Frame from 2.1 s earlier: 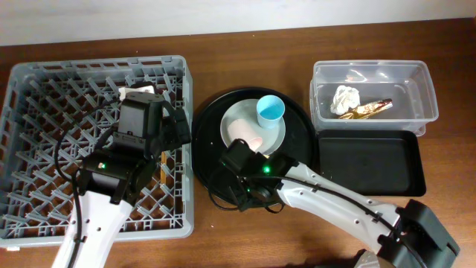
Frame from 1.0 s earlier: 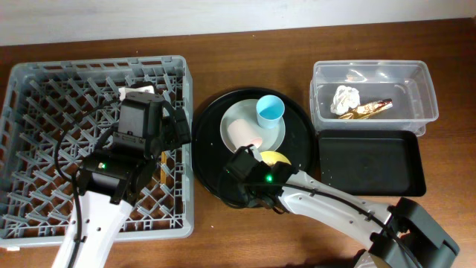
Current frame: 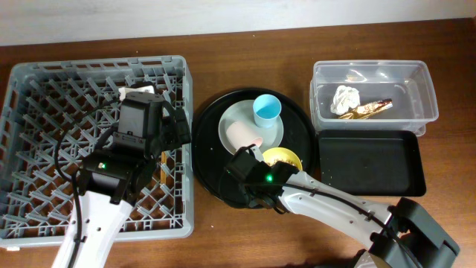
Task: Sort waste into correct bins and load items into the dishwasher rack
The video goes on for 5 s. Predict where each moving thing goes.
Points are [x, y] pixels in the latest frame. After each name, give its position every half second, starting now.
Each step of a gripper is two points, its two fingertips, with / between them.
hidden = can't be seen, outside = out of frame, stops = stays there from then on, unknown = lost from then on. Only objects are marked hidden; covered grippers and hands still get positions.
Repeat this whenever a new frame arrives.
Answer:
yellow bowl: [280, 168] [280, 168] [279, 169] [284, 170] [322, 153] [353, 144] [363, 143] [375, 143] [373, 144] [361, 140] [345, 136]
food scraps: [280, 168] [280, 168] [279, 169] hidden [340, 152] [356, 152] [369, 160] [375, 170] stops
right gripper: [257, 186]/[267, 176] [257, 185]/[267, 177] [260, 184]/[267, 178] [262, 183]/[269, 177] [299, 156]/[307, 153] [343, 134]/[348, 139] [368, 135]/[368, 140] [383, 137]/[384, 142] [385, 136]/[386, 141] [374, 129]/[375, 134] [357, 123]/[359, 128]

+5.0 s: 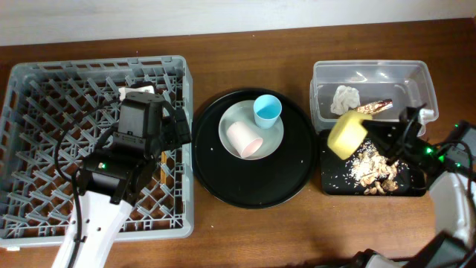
yellow bowl: [349, 135] [296, 151] [271, 170] [268, 177] stops
blue cup: [267, 111] [267, 111] [267, 111] [266, 111] [266, 111] hidden hidden [334, 89] [288, 106] [265, 116] [251, 121]
left gripper: [181, 115]/[183, 141] [181, 115]/[183, 141] [181, 115]/[183, 141] [181, 115]/[183, 141] [181, 115]/[183, 141] [181, 115]/[183, 141] [181, 115]/[183, 141] [181, 114]/[183, 141] [231, 112]/[241, 140] [238, 112]/[245, 134] [230, 114]/[236, 130]
right gripper: [362, 121]/[364, 127] [290, 143]/[294, 148] [255, 179]/[262, 176] [251, 178]/[263, 171] [254, 133]/[267, 124] [255, 125]/[265, 118] [257, 111]/[266, 107] [320, 95]/[325, 98] [300, 109]/[304, 113] [281, 119]/[284, 123] [268, 126]/[271, 129]

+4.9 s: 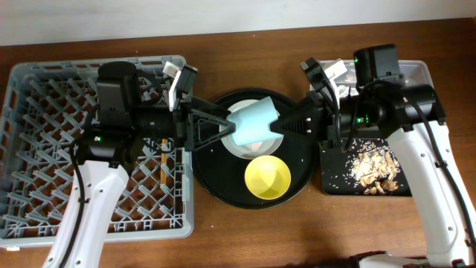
blue cup: [254, 121] [241, 121] [236, 121] [238, 117] [240, 114] [176, 98] hidden hidden hidden [145, 114] [145, 114]
left gripper: [231, 114]/[235, 128] [227, 115]/[239, 138] [225, 116]/[241, 140] [228, 112]/[243, 134] [231, 109]/[245, 128] [168, 100]/[182, 109] [132, 103]/[134, 125] [141, 91]/[144, 113] [146, 87]/[148, 109] [150, 83]/[152, 106] [162, 87]/[164, 113]
right gripper: [270, 126]/[274, 129] [259, 127]/[263, 130] [255, 126]/[259, 130] [261, 118]/[263, 127] [267, 110]/[267, 124] [300, 100]/[303, 106] [285, 119]/[281, 132] [285, 130]/[283, 147] [279, 130]/[276, 145] [274, 130]/[270, 143] [267, 123]/[263, 134]

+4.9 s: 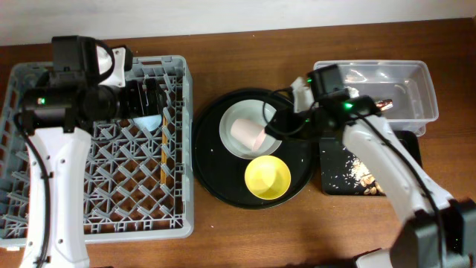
pink cup: [249, 133] [249, 133] [252, 124] [254, 124] [253, 121] [246, 119] [240, 118] [239, 118] [239, 116] [242, 100] [256, 113]
left gripper: [162, 86]/[164, 111] [163, 95]/[164, 119] [164, 95]/[165, 121] [165, 96]/[166, 122] [166, 96]/[166, 122] [166, 96]/[167, 122] [167, 97]/[167, 123] [167, 98]/[168, 124] [168, 98]/[169, 124] [169, 99]/[169, 125] [202, 108]/[209, 123]
right gripper: [270, 122]/[266, 132] [256, 127]/[251, 138] [254, 124]/[250, 133] [252, 125]/[248, 132] [251, 122]/[248, 129] [249, 119]/[246, 125] [246, 115]/[243, 121] [245, 115]/[243, 121] [242, 113]/[241, 119] [247, 98]/[248, 103] [271, 117]/[273, 121]

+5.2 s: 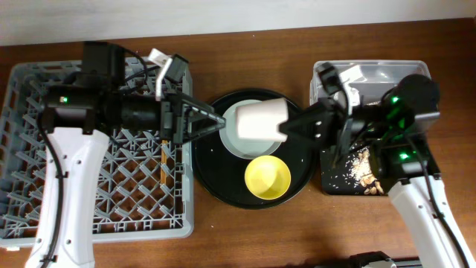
pink cup: [262, 121] [236, 144] [233, 129] [234, 125] [222, 125] [162, 138] [118, 152] [140, 163] [144, 167] stops
left gripper: [216, 111]/[225, 123] [225, 116]/[236, 131] [224, 115]/[241, 136] [223, 115]/[240, 135] [213, 117]/[228, 137] [162, 124]/[169, 147] [126, 133]/[126, 158] [148, 145]/[147, 168] [150, 135]/[153, 160] [131, 110]/[135, 137] [158, 101]/[161, 128]
right gripper: [280, 127]/[283, 130] [256, 145]/[259, 149] [251, 130]/[254, 133] [254, 120]/[252, 128] [258, 117]/[252, 128] [260, 134]/[260, 148] [262, 148]/[267, 164] [265, 147]/[271, 165] [263, 149]/[268, 167] [253, 160]/[257, 178] [279, 150]/[281, 169]

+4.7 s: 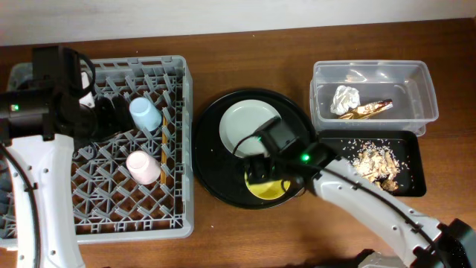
yellow bowl: [268, 177] [268, 177] [268, 177] [268, 177] [268, 177] [268, 177] [268, 177] [267, 179] [264, 183] stops
pale grey plate: [251, 129] [251, 129] [251, 129] [251, 129] [251, 129] [251, 130] [248, 131] [252, 132] [244, 116] [225, 105] [188, 103]
left gripper: [123, 100]/[128, 128] [181, 101]/[182, 128] [239, 101]/[237, 129] [256, 109]/[252, 134] [249, 117]/[246, 139] [246, 119]/[243, 141] [243, 118]/[239, 138] [242, 121]/[239, 140] [232, 107]/[230, 124] [217, 100]/[215, 114] [193, 101]/[192, 115]
right gripper: [248, 164]/[252, 182] [300, 140]/[300, 160] [351, 117]/[348, 138] [371, 107]/[367, 130] stops

